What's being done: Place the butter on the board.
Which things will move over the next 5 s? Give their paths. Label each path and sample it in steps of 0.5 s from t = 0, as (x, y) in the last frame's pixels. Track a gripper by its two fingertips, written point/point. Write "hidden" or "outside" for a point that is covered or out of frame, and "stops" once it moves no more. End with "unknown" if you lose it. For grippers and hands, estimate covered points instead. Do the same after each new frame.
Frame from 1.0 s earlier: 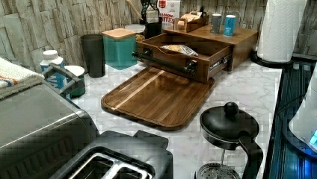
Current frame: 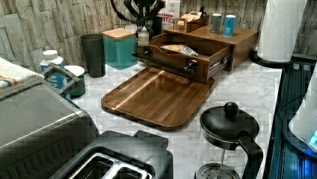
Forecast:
stick of butter: (144, 36) (157, 67) (171, 98) (167, 99) (167, 101) (172, 105) (174, 107) stops
black robot gripper: (137, 37)/(151, 37) (150, 68)/(164, 66) (163, 98)/(177, 94) (160, 99)/(174, 97) (156, 101)/(174, 99) (151, 104)/(178, 101) (149, 105)/(181, 102) (150, 103)/(183, 101) (152, 102)/(185, 100) (150, 102)/(183, 100) (148, 102)/(181, 99)

